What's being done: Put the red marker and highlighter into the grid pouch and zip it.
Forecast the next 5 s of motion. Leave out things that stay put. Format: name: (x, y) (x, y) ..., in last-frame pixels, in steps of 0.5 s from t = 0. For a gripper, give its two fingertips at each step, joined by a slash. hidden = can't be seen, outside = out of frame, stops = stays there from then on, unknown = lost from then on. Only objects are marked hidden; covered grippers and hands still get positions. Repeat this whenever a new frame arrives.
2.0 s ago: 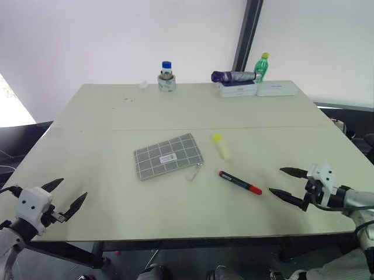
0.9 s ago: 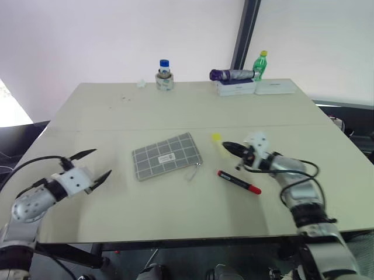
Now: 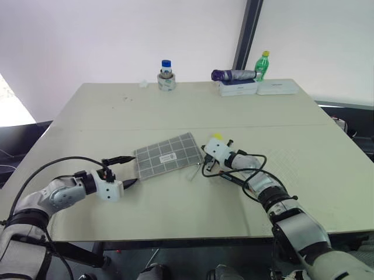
gray grid pouch: (168, 156) (169, 156) (169, 154) (168, 153) (167, 153) (169, 154) (173, 149) (174, 153) (167, 153) (162, 151) (165, 150)
left gripper: (136, 157)/(138, 178) (147, 153)/(146, 178) (151, 164)/(147, 171) (150, 162)/(148, 169) (148, 161)/(148, 167) (153, 164)/(152, 170) (158, 164)/(158, 169) (157, 163)/(157, 168) (150, 163)/(150, 169) (145, 162)/(146, 167) (149, 162)/(149, 167)
right gripper: (202, 146)/(202, 149) (200, 145)/(200, 148) (198, 145)/(199, 148) (201, 150)/(193, 155) (204, 155)/(188, 162) (193, 159)/(191, 162) (162, 167)/(160, 169) (169, 169)/(166, 175) (196, 157)/(189, 174) (243, 169)/(233, 184) (230, 135)/(217, 142)

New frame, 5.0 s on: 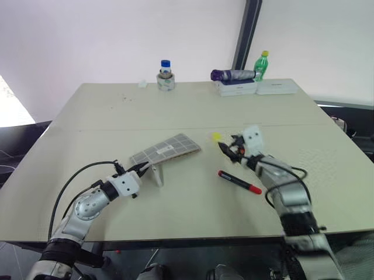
gray grid pouch: (165, 150) (164, 151) (165, 150) (169, 149) (173, 153) (177, 158) (175, 158) (172, 156) (171, 155) (171, 156) (179, 159)
yellow highlighter: (221, 146) (221, 146) (212, 143) (202, 161) (192, 161) (180, 163) hidden hidden hidden hidden hidden
red and black marker: (240, 183) (240, 183) (240, 183) (240, 183) (240, 183) (240, 183) (240, 183) (240, 183) (240, 183) (229, 183) (198, 169)
left gripper: (149, 162)/(149, 167) (148, 163)/(148, 169) (148, 161)/(148, 166) (150, 156)/(150, 162) (155, 161)/(156, 166) (163, 166)/(162, 172) (160, 165)/(159, 171) (155, 164)/(154, 170) (153, 164)/(152, 170) (153, 166)/(151, 172) (161, 167)/(160, 173)
right gripper: (230, 135)/(217, 142) (221, 146)/(215, 152) (217, 149)/(212, 151) (212, 160)/(208, 170) (199, 160)/(195, 169) (184, 161)/(179, 170) (202, 162)/(194, 177) (239, 167)/(225, 183) (256, 174)/(239, 189) (237, 183)/(232, 190) (205, 167)/(202, 174)

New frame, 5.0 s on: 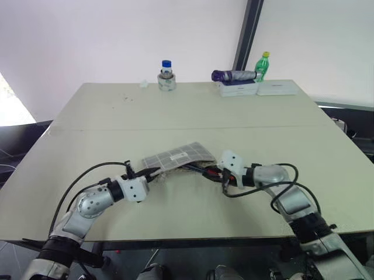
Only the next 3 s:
gray grid pouch: (179, 159) (182, 159) (186, 158) (198, 160) (199, 161) (197, 161) (194, 160)
red and black marker: (198, 169) (177, 162) (180, 158) (189, 160) hidden hidden hidden
left gripper: (161, 167)/(160, 173) (170, 168)/(167, 173) (170, 165)/(169, 172) (178, 164)/(177, 169) (179, 165)/(178, 170) (178, 166)/(176, 171) (173, 168)/(172, 174)
right gripper: (205, 167)/(202, 174) (187, 160)/(183, 168) (198, 155)/(194, 174) (195, 189)/(189, 202) (188, 177)/(180, 189) (197, 170)/(187, 178) (229, 165)/(225, 168)

